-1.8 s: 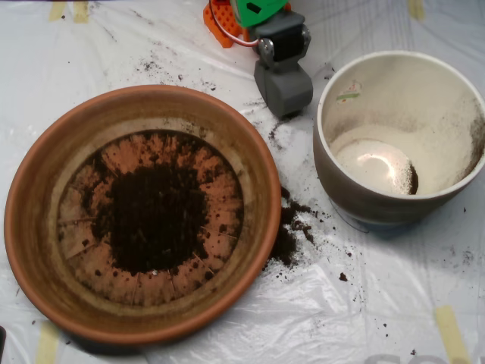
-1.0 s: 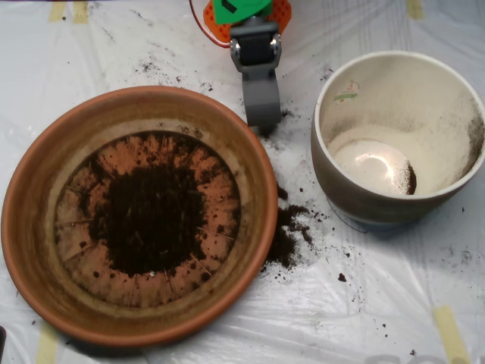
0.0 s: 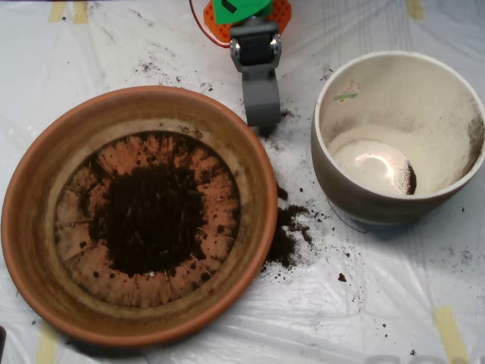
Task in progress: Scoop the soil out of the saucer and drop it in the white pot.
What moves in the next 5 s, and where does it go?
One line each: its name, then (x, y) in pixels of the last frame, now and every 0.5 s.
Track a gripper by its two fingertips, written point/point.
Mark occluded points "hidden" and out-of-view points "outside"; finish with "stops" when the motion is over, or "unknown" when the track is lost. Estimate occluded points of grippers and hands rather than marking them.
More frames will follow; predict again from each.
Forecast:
grey scoop gripper: (263, 128)/(264, 132) (263, 128)/(264, 132) (263, 128)/(264, 132) (263, 128)/(264, 132) (263, 128)/(264, 132) (268, 124)/(272, 130) (274, 119)/(280, 127) (281, 113)/(289, 125) (254, 135)/(244, 168) (218, 164)/(184, 222) (202, 183)/(157, 248)

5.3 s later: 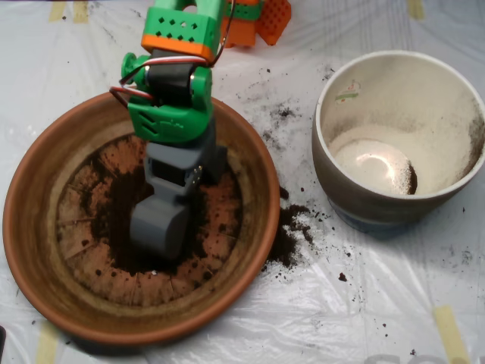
grey scoop gripper: (202, 182)/(163, 257) (197, 190)/(173, 234) (193, 204)/(185, 217) (224, 181)/(222, 185) (300, 134)/(302, 138) (381, 100)/(394, 108) (381, 101)/(434, 133) (350, 109)/(394, 152) (245, 148)/(219, 208) (210, 158)/(167, 236) (197, 159)/(153, 255)

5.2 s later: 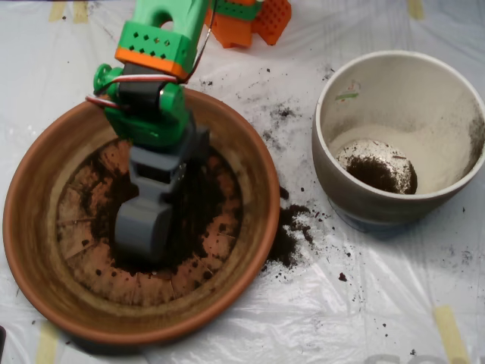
grey scoop gripper: (192, 160)/(147, 262) (172, 195)/(149, 238) (165, 209)/(158, 221) (224, 171)/(224, 177) (299, 121)/(304, 126) (356, 93)/(395, 115) (369, 90)/(451, 125) (366, 94)/(458, 136) (301, 117)/(318, 166) (225, 142)/(181, 207) (176, 160)/(117, 237)

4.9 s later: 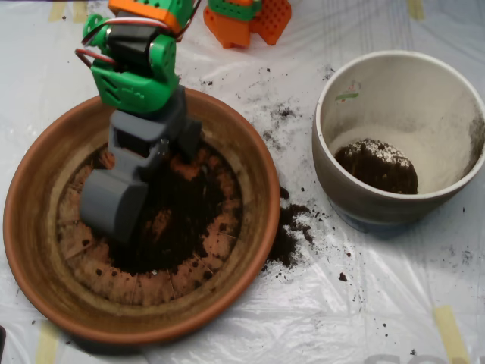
grey scoop gripper: (179, 157)/(115, 240) (165, 171)/(124, 228) (152, 184)/(133, 216) (159, 187)/(154, 194) (265, 122)/(266, 128) (349, 84)/(354, 88) (370, 79)/(406, 105) (373, 75)/(432, 115) (345, 77)/(391, 118) (252, 113)/(246, 169) (175, 136)/(125, 199)

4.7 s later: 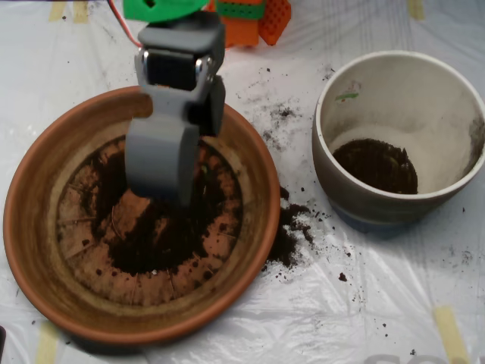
grey scoop gripper: (199, 136)/(164, 202) (158, 136)/(100, 197) (174, 143)/(135, 208) (187, 162)/(175, 237) (195, 173)/(200, 245) (199, 176)/(207, 231) (203, 173)/(205, 217) (219, 154)/(221, 181) (235, 134)/(236, 145) (289, 107)/(292, 111) (350, 87)/(378, 104)

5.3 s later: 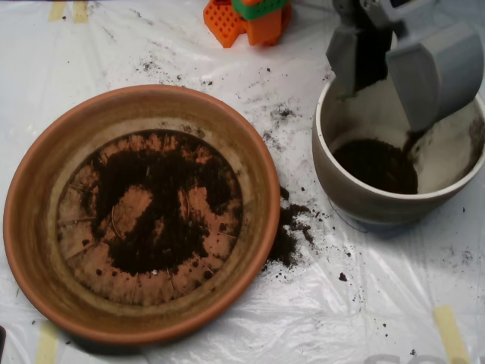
grey scoop gripper: (370, 86)/(433, 124) (326, 99)/(358, 148) (268, 113)/(262, 173) (197, 133)/(149, 190) (169, 150)/(114, 204) (151, 163)/(104, 211) (152, 164)/(137, 184) (185, 150)/(186, 159) (256, 129)/(280, 151) (327, 107)/(374, 143) (369, 94)/(430, 139)

